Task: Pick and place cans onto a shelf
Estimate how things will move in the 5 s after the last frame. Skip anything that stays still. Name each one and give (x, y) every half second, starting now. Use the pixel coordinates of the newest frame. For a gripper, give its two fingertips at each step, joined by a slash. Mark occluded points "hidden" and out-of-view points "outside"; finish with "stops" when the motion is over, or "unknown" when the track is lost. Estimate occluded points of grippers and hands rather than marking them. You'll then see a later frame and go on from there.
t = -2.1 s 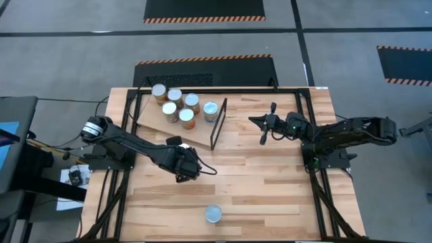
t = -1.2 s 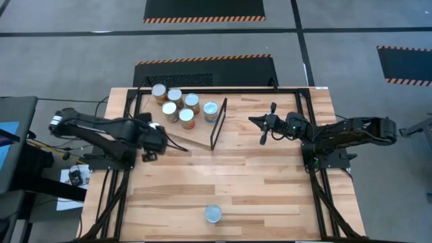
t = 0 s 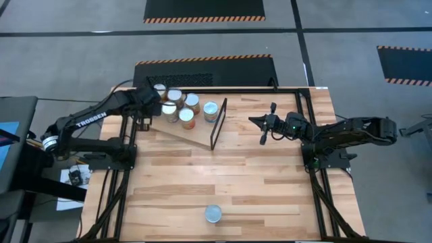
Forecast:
robot's left gripper: (150, 111)/(150, 111) (150, 110)/(150, 110) (149, 110)/(149, 110) (151, 110)/(151, 110) (150, 108)/(150, 110) (150, 107)/(150, 110) (152, 102)/(152, 105) (175, 126)/(175, 126) (203, 169)/(203, 169) (209, 208)/(209, 208) (213, 222)/(211, 227)
robot's right gripper: (248, 118)/(249, 118) (248, 118)/(249, 118) (248, 118)/(249, 118) (248, 118)/(249, 118) (248, 118)/(249, 118) (248, 118)/(249, 118) (248, 118)/(249, 118) (247, 119)/(247, 119) (241, 128)/(241, 128) (241, 152)/(241, 152) (246, 162)/(246, 162)

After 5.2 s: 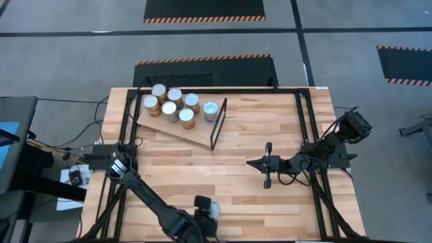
teal labeled can: (212, 211) (205, 196) (196, 181) (193, 146) (200, 131) (203, 127) stops
robot's left gripper: (210, 218)/(209, 222) (204, 205)/(204, 205) (194, 185)/(194, 185) (191, 149)/(191, 149) (199, 133)/(199, 133) (202, 130)/(202, 130) (202, 129)/(202, 130) (203, 129)/(203, 130) (205, 128)/(205, 129) (204, 124)/(204, 127) (206, 121)/(206, 124)

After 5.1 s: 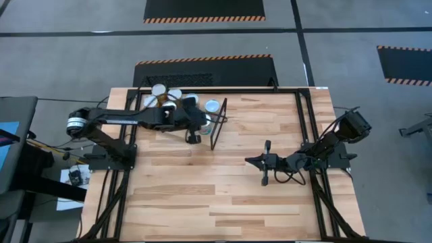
robot's left gripper: (205, 119)/(205, 121) (195, 132)/(195, 132) (186, 141)/(186, 141) (178, 136)/(178, 136) (169, 132)/(169, 132) (169, 132)/(169, 132) (169, 136)/(169, 136) stops
robot's right gripper: (245, 160)/(245, 160) (244, 156)/(244, 156) (245, 138)/(245, 137) (254, 127)/(254, 127) (264, 124)/(264, 124) (268, 131)/(268, 131) stops

